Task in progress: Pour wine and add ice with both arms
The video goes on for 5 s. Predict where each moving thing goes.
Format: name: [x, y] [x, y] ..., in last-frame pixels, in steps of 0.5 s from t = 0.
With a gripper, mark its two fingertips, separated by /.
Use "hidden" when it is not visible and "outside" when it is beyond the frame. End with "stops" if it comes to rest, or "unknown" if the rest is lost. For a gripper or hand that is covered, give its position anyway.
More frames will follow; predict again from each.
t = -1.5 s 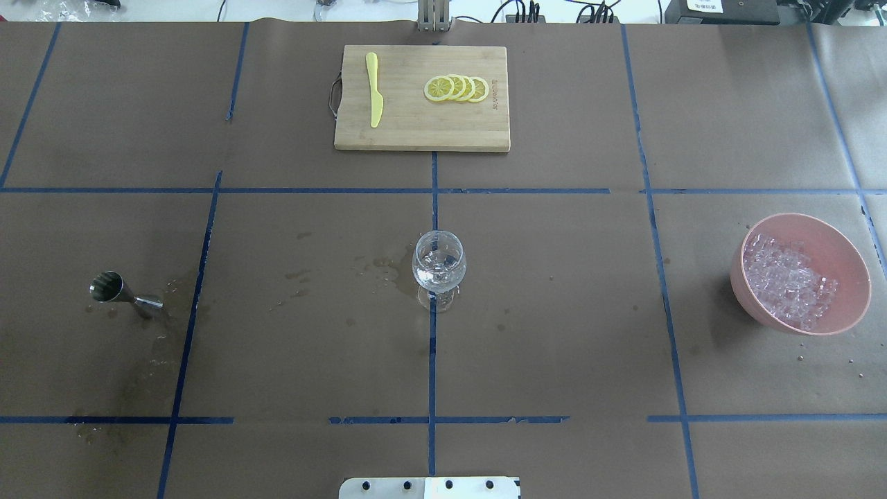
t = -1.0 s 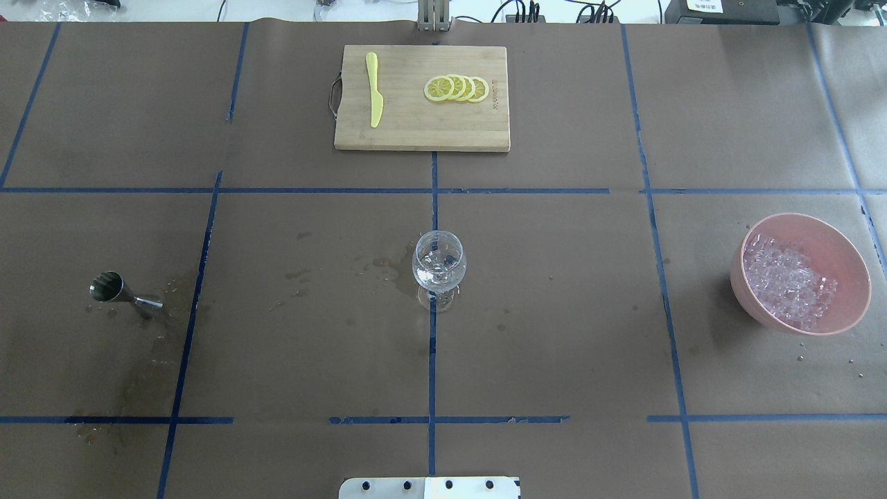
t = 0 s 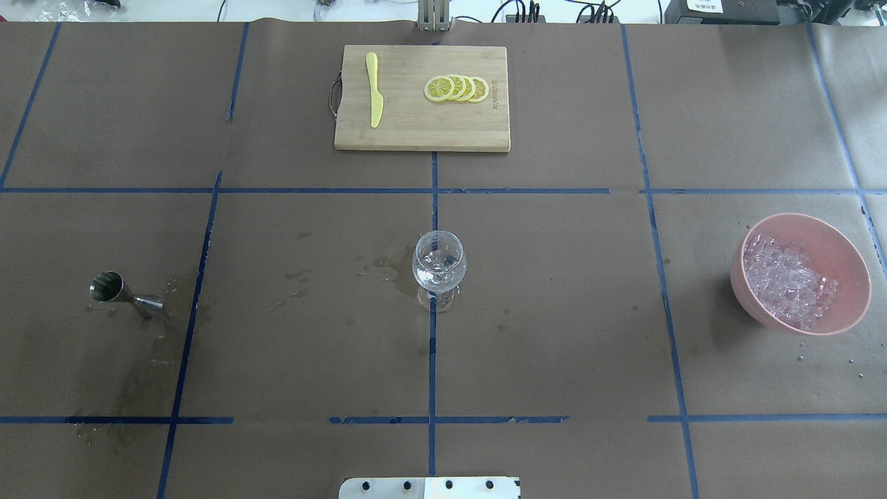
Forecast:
robot's left gripper: outside outside outside outside outside/[24, 200] [72, 258]/[129, 257] [87, 329]/[148, 324] [110, 350]/[167, 339] [117, 335]/[169, 322] [115, 303]/[160, 293] [125, 295]/[167, 286]

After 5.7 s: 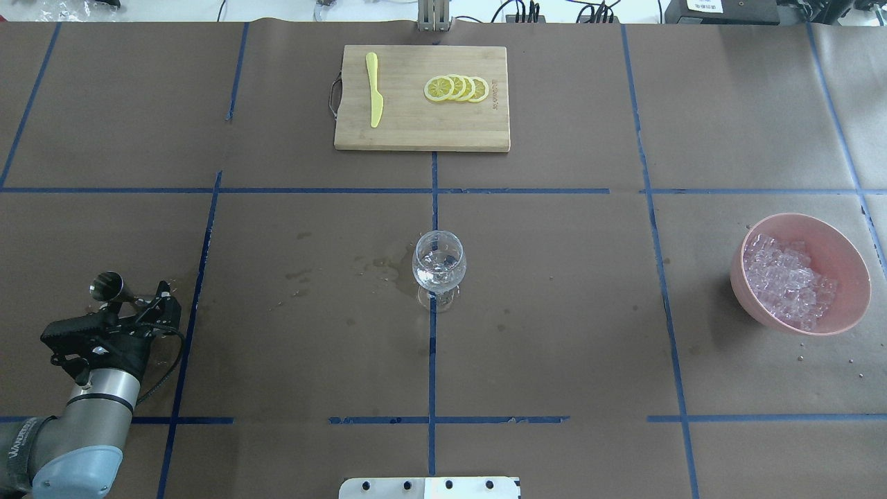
steel jigger: [125, 294] [125, 294] [122, 290] [126, 280] [161, 254] [221, 215] [290, 206] [352, 215] [383, 229] [392, 232] [392, 234]
robot's left gripper: [123, 289]/[166, 280] [117, 278]/[156, 272] [121, 276]/[147, 271] [130, 270]/[142, 268] [164, 242]/[176, 241] [234, 201]/[247, 201] [294, 183]/[308, 186] [344, 198]/[358, 203] [376, 214]/[387, 222] [387, 214]/[396, 224] [393, 214]/[400, 224]

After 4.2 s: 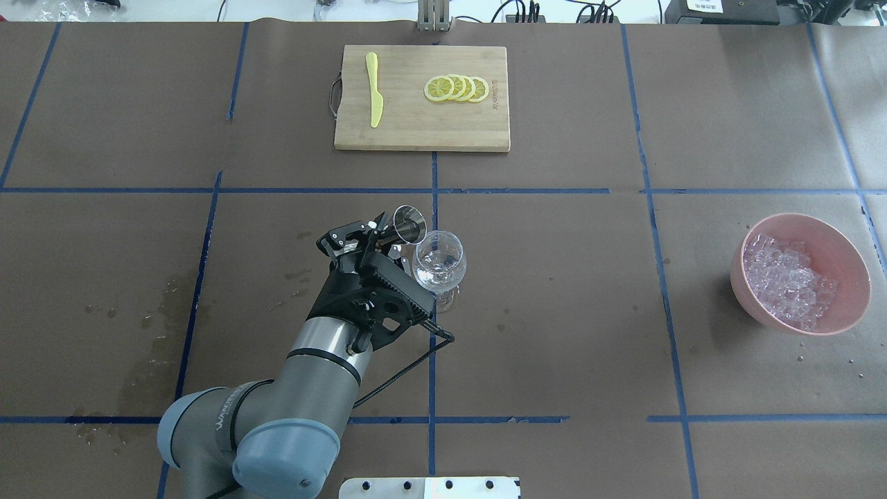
steel jigger: [392, 231] [392, 233] [392, 235] [391, 235] [387, 235] [384, 231] [378, 216] [306, 207] [231, 226] [129, 249] [78, 269]
robot's left gripper: [381, 215]/[392, 224] [391, 214]/[399, 224] [393, 213]/[398, 223] [387, 209]/[389, 220] [384, 208]/[383, 218] [384, 206]/[383, 216] [365, 181]/[369, 193] [298, 193]/[309, 201] [210, 214]/[223, 219] [124, 238]/[137, 242] [93, 256]/[104, 257]
robot's right gripper: outside outside outside outside outside outside outside [885, 186]/outside [842, 195]/outside [798, 200]/[844, 200] [794, 199]/[840, 200]

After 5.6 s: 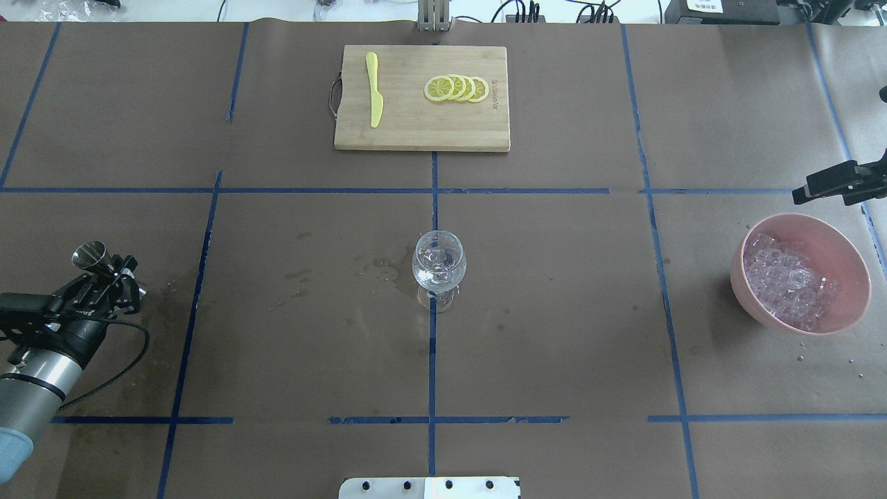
robot's left gripper: [124, 254]/[134, 255] [125, 246]/[136, 247] [127, 248]/[138, 249] [127, 254]/[141, 255] [127, 257]/[144, 259] [122, 261]/[153, 265] [108, 275]/[158, 286] [81, 304]/[129, 323] [24, 307]/[67, 335] outside outside
robot's right gripper: [793, 200]/[840, 200] [793, 200]/[839, 201] [793, 200]/[839, 201] [793, 200]/[839, 201] [792, 201]/[838, 201] [792, 200]/[838, 201] [794, 202]/[841, 202] [797, 206]/[844, 206] [782, 223]/[830, 225] [769, 255]/[819, 261] [772, 272]/[819, 282]

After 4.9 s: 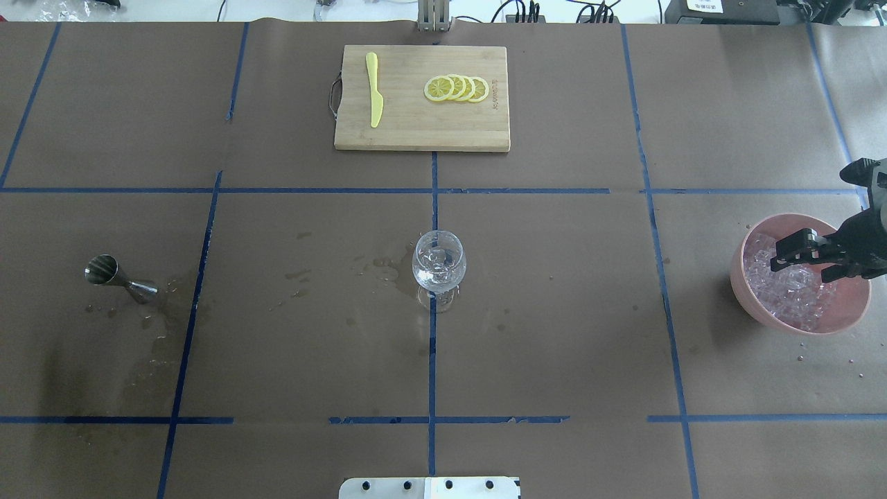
clear ice cube: [782, 274] [783, 274] [787, 268] [745, 215] [657, 206] [554, 227] [452, 257] [432, 267] stops
robot's right gripper: [771, 269]/[818, 279] [778, 279]/[810, 287] [782, 266]/[796, 269] [745, 209]/[758, 214] [635, 196]/[648, 203] [481, 251]/[495, 258] [419, 273]/[435, 281] [425, 255]/[440, 263] [437, 229]/[485, 256] [584, 190]/[642, 214] [794, 172]/[853, 173]

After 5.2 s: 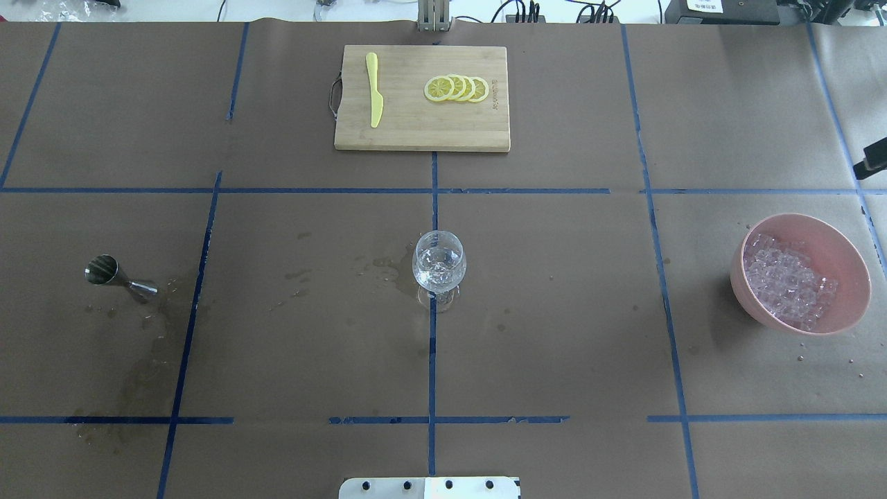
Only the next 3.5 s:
robot's right gripper: [855, 175]/outside outside outside outside outside outside outside outside

